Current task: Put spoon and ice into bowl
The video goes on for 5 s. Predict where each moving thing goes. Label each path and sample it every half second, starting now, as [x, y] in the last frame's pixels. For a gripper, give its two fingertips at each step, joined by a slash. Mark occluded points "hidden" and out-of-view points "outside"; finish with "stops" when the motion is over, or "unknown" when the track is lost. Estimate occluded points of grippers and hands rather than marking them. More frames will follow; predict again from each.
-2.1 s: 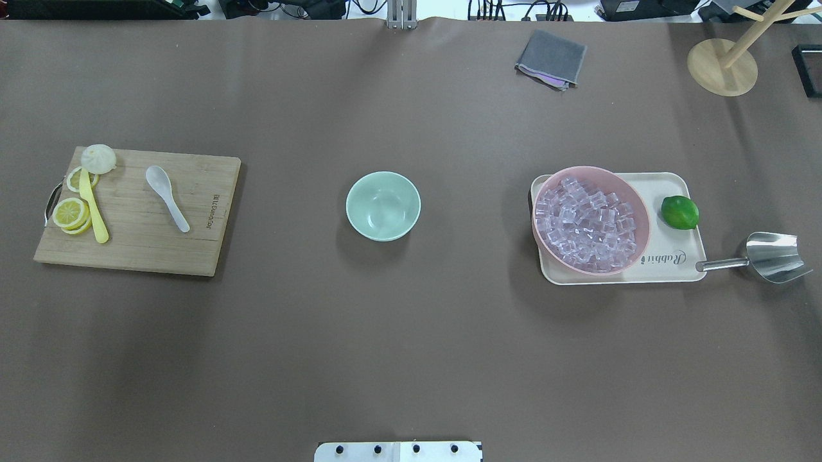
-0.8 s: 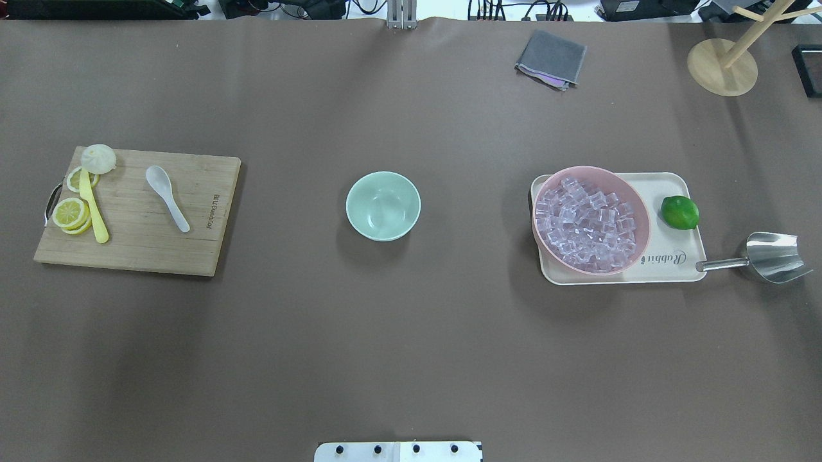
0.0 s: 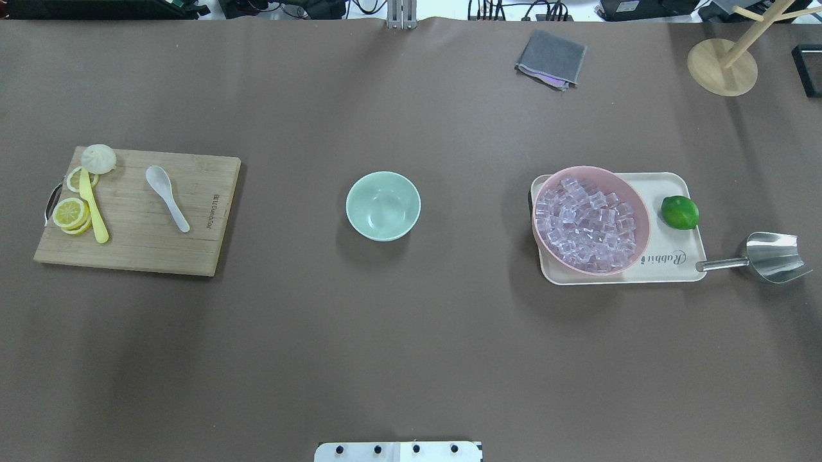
robot's left gripper: outside outside outside outside [18, 141]/[71, 133] [98, 174]/[149, 161] [143, 200]/[184, 187] [154, 205]/[192, 192] [164, 202]/[183, 196] stops
robot's right gripper: outside outside outside outside outside [808, 126]/outside [770, 120]/[816, 128] [762, 117]/[807, 124] stops

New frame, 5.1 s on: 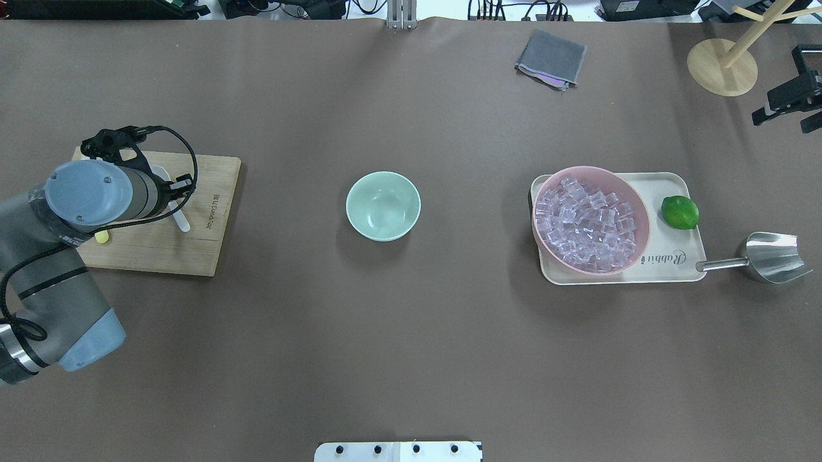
white spoon: [166, 196] [166, 196] [163, 187] [159, 176] [173, 161] [188, 145] [191, 141] stops
robot's left gripper: [159, 205]/[183, 197] [159, 205]/[181, 198] [167, 206]/[177, 202] [160, 186]/[171, 183] [177, 157]/[187, 154] [189, 151]/[200, 148] stops
robot's right gripper: [757, 120]/[803, 127] [757, 122]/[803, 128] [757, 121]/[803, 129] [753, 118]/[799, 126] [660, 121]/[709, 127] [578, 165]/[628, 170] [559, 206]/[609, 214] [556, 221]/[605, 239] [552, 237]/[601, 256] [553, 241]/[602, 260] [561, 231]/[608, 253]

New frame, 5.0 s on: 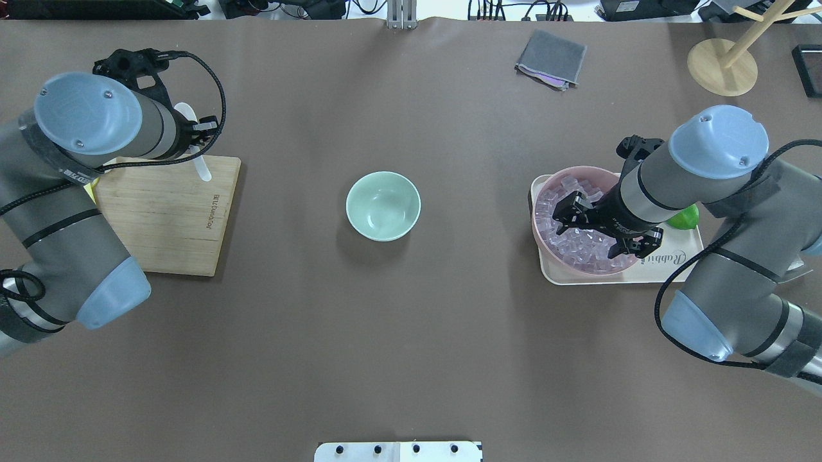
white spoon: [193, 139] [191, 137] [190, 136] [190, 136] [196, 134] [213, 129] [322, 181] [372, 211] [385, 218] stops
clear ice cube: [574, 259] [574, 259] [574, 259] [574, 259] [575, 257] [583, 237] [569, 186] [547, 160] [497, 165] hidden hidden
robot's left gripper: [191, 148]/[202, 146] [190, 148]/[201, 145] [189, 146]/[200, 144] [190, 146]/[201, 144] [192, 144]/[203, 142] [213, 140]/[224, 137] [323, 190]/[333, 187] [372, 230]/[383, 227] [349, 216]/[383, 209] [208, 156]/[259, 155] [151, 145]/[203, 148]
robot's right gripper: [561, 232]/[609, 253] [555, 237]/[597, 258] [551, 247]/[587, 266] [557, 253]/[588, 270] [566, 259]/[577, 265] [577, 232]/[589, 239] [561, 179]/[574, 185] [539, 150]/[552, 156] [497, 159]/[510, 164] [419, 183]/[432, 185] [383, 202]/[395, 203]

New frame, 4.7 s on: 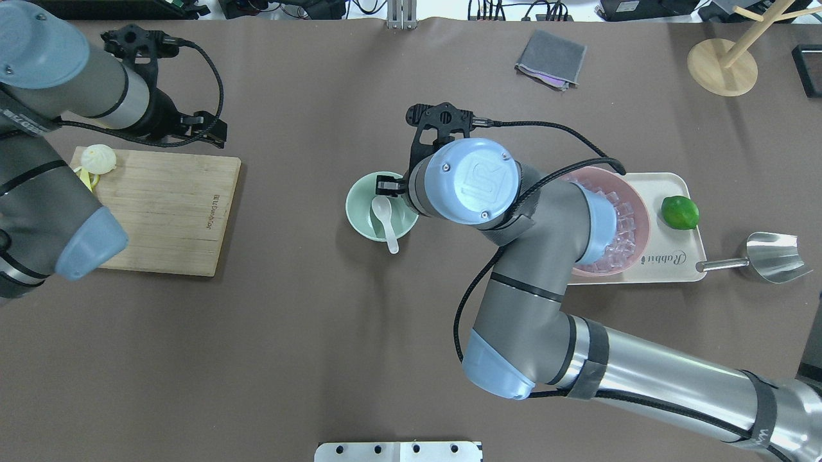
robot's left gripper: [172, 147]/[223, 149] [147, 145]/[199, 148] [139, 141]/[191, 144] [130, 129]/[183, 131] [80, 120]/[136, 120] outside/[7, 121] outside outside outside outside outside
robot's right gripper: [405, 192]/[417, 193] [371, 202]/[384, 202] [363, 184]/[401, 186] [475, 157]/[530, 159] [696, 159]/[751, 144] outside outside outside outside outside outside

